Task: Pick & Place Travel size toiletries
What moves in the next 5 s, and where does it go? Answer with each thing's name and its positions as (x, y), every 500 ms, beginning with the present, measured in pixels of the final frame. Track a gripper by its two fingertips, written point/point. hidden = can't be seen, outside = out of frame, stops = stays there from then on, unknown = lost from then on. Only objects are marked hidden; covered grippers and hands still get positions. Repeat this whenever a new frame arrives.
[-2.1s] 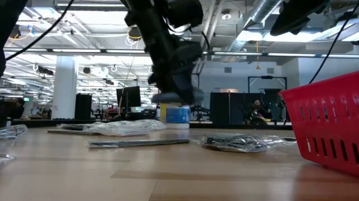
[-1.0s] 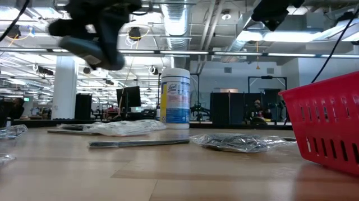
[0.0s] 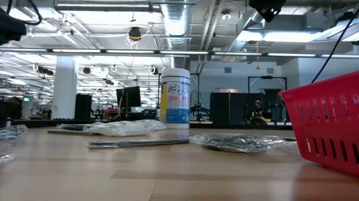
robot's left gripper: outside outside outside outside outside outside outside outside outside (22, 76)/(22, 76) (58, 75)/(58, 75)

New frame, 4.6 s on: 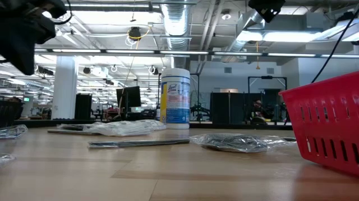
black comb in clear wrapper: (77, 127) (77, 127) (77, 127) (77, 127) (77, 127) (77, 127) (78, 127) (88, 127) (104, 127) (110, 127) (116, 127)
robot's left gripper: (31, 75)/(32, 75) (65, 75)/(65, 75) (90, 71)/(91, 71) (94, 79)/(95, 79) (79, 97)/(83, 97) (61, 118)/(82, 116) (60, 130)/(83, 125) (72, 129)/(93, 123) (97, 121)/(115, 110) (95, 122)/(113, 110) (105, 129)/(115, 122)
robot's right gripper: (251, 6)/(248, 12) (249, 7)/(246, 13) (223, 4)/(223, 10) (217, 15)/(218, 20) (203, 18)/(204, 23) (190, 12)/(191, 18) (189, 2)/(190, 8) (189, 2)/(190, 8) (189, 5)/(189, 12) (183, 27)/(185, 33) (186, 39)/(188, 44)

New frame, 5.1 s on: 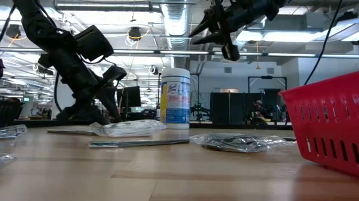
black comb in clear wrapper: (118, 127) (118, 127) (118, 127) (121, 127) (128, 127) (141, 126) (154, 124) (155, 119) (163, 129) stops
robot's left gripper: (112, 127)/(120, 120) (122, 109)/(128, 103) (103, 117)/(110, 113) (102, 132)/(118, 123) (121, 131)/(134, 119) (135, 128)/(146, 114) (141, 121)/(150, 109) (153, 109)/(159, 98) (154, 109)/(160, 99) (140, 126)/(146, 119) (135, 131)/(146, 120)
robot's right gripper: (189, 43)/(191, 48) (192, 51)/(195, 56) (178, 61)/(187, 76) (172, 64)/(182, 83) (172, 63)/(182, 82) (171, 62)/(182, 81) (171, 62)/(182, 82) (171, 62)/(182, 81) (185, 88)/(190, 95) (199, 116)/(199, 116) (191, 129)/(191, 129)

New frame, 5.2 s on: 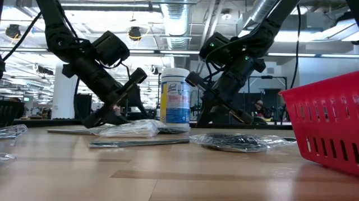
black comb in clear wrapper: (163, 129) (164, 129) (165, 128) (164, 124) (166, 121) (169, 120) (171, 119) (173, 109) (157, 82) (118, 42) (96, 26)
robot's left gripper: (138, 128)/(149, 117) (137, 131)/(149, 121) (156, 132)/(167, 122) (158, 131)/(168, 121) (170, 118)/(176, 109) (170, 117)/(176, 108) (172, 115)/(175, 110) (173, 113)/(174, 112) (162, 84)/(163, 84) (120, 42)/(120, 42) (77, 20)/(77, 20)
robot's right gripper: (196, 132)/(196, 132) (200, 135)/(200, 135) (191, 142)/(191, 142) (188, 139)/(188, 139) (188, 139)/(188, 139) (188, 139)/(188, 139) (188, 139)/(188, 139) (188, 139)/(188, 139) (185, 118)/(185, 118) (193, 50)/(193, 50) (208, 3)/(208, 3)

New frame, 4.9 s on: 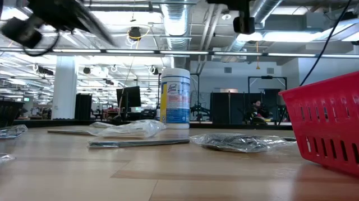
robot's left gripper: (93, 29)/(93, 29) outside outside outside outside outside outside outside outside outside outside
robot's right gripper: (206, 8)/(206, 8) outside outside outside outside outside stops

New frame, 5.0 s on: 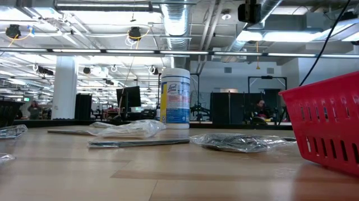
robot's left gripper: outside outside (60, 10)/(61, 10) (109, 34)/(109, 34) (128, 51)/(128, 50) (119, 88)/(120, 87) (132, 88)/(132, 88) (138, 90)/(147, 88) (131, 114)/(146, 107) (131, 124)/(145, 115) (139, 127)/(152, 118)
robot's right gripper: outside outside outside outside outside outside (222, 14)/(222, 14) (214, 19)/(214, 19) (213, 22)/(213, 22) stops

